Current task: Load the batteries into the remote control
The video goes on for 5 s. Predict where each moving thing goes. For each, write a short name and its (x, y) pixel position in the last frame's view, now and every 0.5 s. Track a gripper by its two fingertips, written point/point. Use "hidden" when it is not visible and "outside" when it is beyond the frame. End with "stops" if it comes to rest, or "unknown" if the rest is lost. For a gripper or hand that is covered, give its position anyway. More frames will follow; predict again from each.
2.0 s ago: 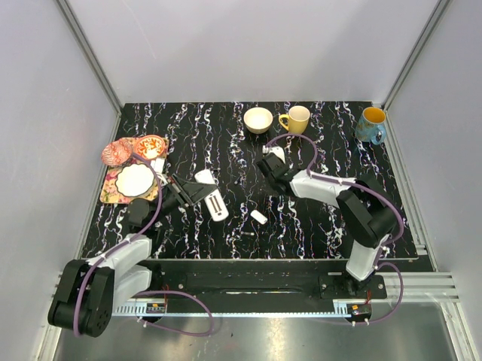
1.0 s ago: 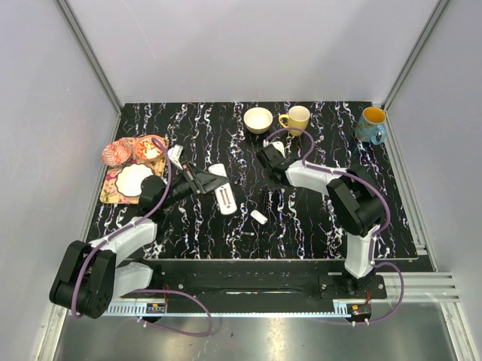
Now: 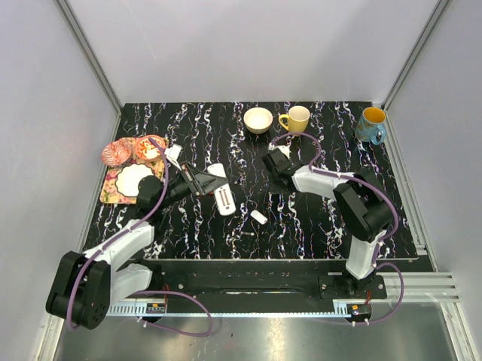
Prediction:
white remote control: (221, 190) (226, 188) (241, 187) (250, 189) (254, 193) stops
blue-purple battery: hidden hidden (270, 192) (265, 197) (258, 198) stops
left gripper: (228, 180)/(222, 187) (232, 178)/(226, 185) (246, 177)/(240, 184) (255, 179)/(249, 186) (258, 183)/(252, 189) stops
right gripper: (272, 193)/(277, 193) (276, 198)/(280, 199) (271, 197)/(276, 200) (264, 201)/(269, 204) (257, 199)/(262, 201) stops

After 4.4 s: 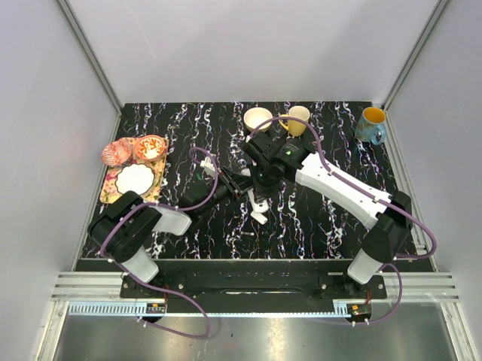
white remote control: (255, 191) (255, 193) (256, 194) (257, 196) stops
blue-purple battery: (258, 197) (258, 199) (258, 201) (259, 204) stops
left gripper: (257, 180)/(252, 187) (258, 182)/(252, 189) (259, 184)/(253, 190) (261, 186)/(254, 192) (264, 189)/(256, 195) stops
right gripper: (255, 197)/(261, 199) (255, 197)/(261, 198) (254, 196)/(262, 197) (253, 193)/(262, 194) (255, 184)/(264, 188) (268, 205)/(283, 223) (261, 216)/(281, 232) (258, 215)/(279, 230) (257, 213)/(278, 228) (257, 212)/(279, 227) (261, 206)/(283, 223)

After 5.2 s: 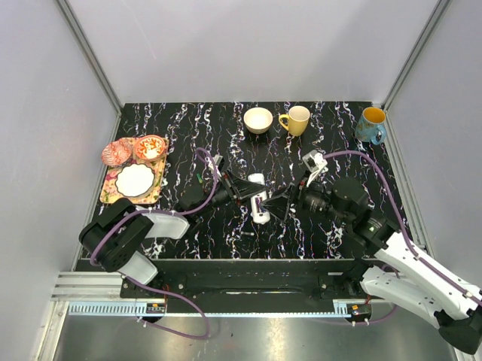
right gripper: (261, 203)/(284, 221) (262, 206)/(284, 222) (263, 209)/(285, 223) (261, 208)/(283, 222) (259, 208)/(281, 221) (257, 208)/(279, 220) (256, 209)/(278, 219) (254, 209)/(276, 218) (253, 207)/(274, 215) stops

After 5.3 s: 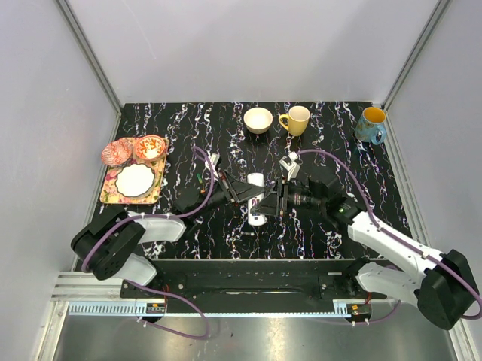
white remote control: (256, 199) (254, 205) (254, 206) (254, 207) (234, 197) (216, 195) (210, 200) (210, 203) stops
blue-purple battery: (255, 208) (252, 213) (253, 215) (254, 215) (236, 205) (220, 203) (214, 208) (214, 211) stops
left gripper: (265, 188)/(257, 196) (263, 191)/(254, 198) (262, 195)/(253, 200) (261, 196)/(253, 201) (239, 185)/(232, 192) (219, 183)/(213, 191) (212, 187)/(206, 195) (213, 190)/(206, 198) stops
right gripper: (252, 210)/(274, 216) (252, 215)/(273, 219) (253, 217)/(273, 219) (253, 217)/(273, 219) (256, 206)/(277, 213) (257, 207)/(271, 222) (245, 215)/(256, 236) (236, 218)/(249, 240) (238, 219)/(250, 239) (241, 222)/(251, 238) (240, 223)/(249, 236)

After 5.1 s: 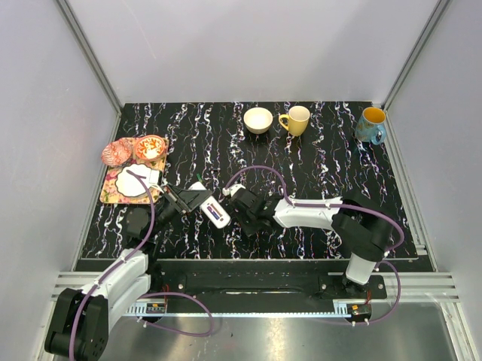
right gripper: (240, 223)/(249, 235) (235, 225)/(244, 238) (233, 225)/(242, 236) (231, 223)/(238, 233) (250, 184)/(256, 191) (239, 170)/(245, 174) (207, 176)/(216, 187) (207, 179)/(215, 187) (206, 183)/(214, 190) (206, 185)/(212, 192) (210, 187)/(215, 192)

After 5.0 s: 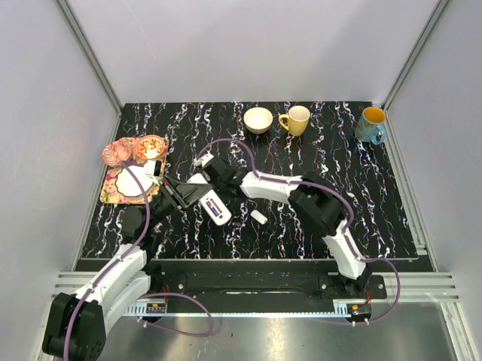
white remote control: (209, 199) (214, 198) (215, 199) (214, 203) (214, 207) (214, 211) stops
blue-purple battery: (213, 208) (217, 206) (218, 207) (217, 211) (217, 216) (216, 220) stops
left gripper: (212, 186)/(204, 194) (216, 185)/(209, 193) (218, 186)/(210, 194) (218, 190)/(210, 198) (218, 194)/(210, 202) (218, 198)/(210, 206) (218, 199)/(210, 207) stops
right gripper: (210, 187)/(215, 192) (263, 180)/(268, 183) (275, 189)/(280, 192) (273, 190)/(279, 192) (272, 190)/(278, 193) (270, 189)/(277, 194) (262, 187)/(276, 198) (254, 165)/(265, 170) (258, 160)/(266, 166) (258, 184)/(273, 192) (258, 190)/(274, 197)

